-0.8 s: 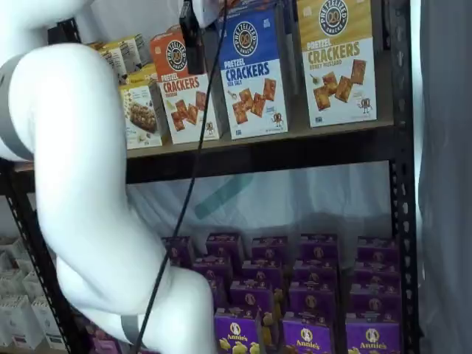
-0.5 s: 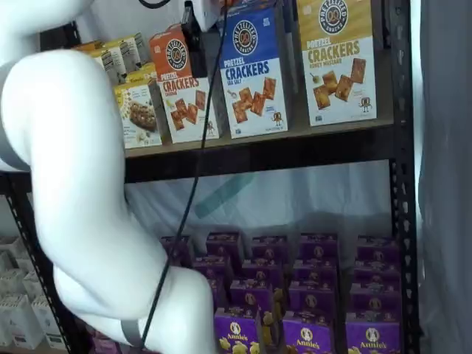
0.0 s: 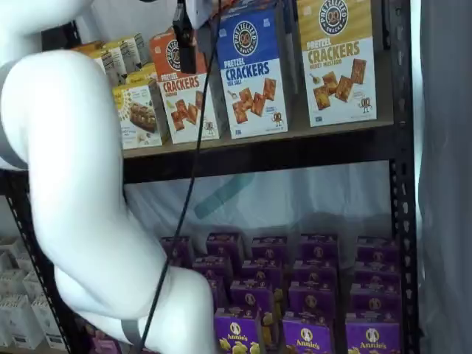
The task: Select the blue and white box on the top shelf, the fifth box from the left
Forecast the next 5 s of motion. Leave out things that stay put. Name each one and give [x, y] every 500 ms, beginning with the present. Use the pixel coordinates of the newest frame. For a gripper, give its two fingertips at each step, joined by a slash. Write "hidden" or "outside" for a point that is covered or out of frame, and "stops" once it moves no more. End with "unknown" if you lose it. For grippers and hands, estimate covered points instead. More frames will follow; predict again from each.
robot gripper: [189, 72]/[206, 64] [175, 55]/[194, 49] [188, 44]/[205, 38] [204, 34]/[219, 29] [213, 36]/[227, 32] [221, 39]/[235, 34] [228, 43]/[242, 38] [232, 49]/[244, 43] [233, 53]/[244, 47] stops

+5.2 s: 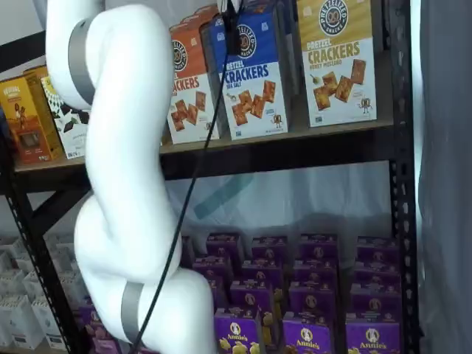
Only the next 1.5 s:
blue and white pretzel cracker box: [253, 74] [249, 73] [235, 77] [227, 93]
robot gripper: [234, 55]/[243, 49] [230, 52]/[240, 46] [215, 55]/[226, 49] [206, 69]/[218, 63]

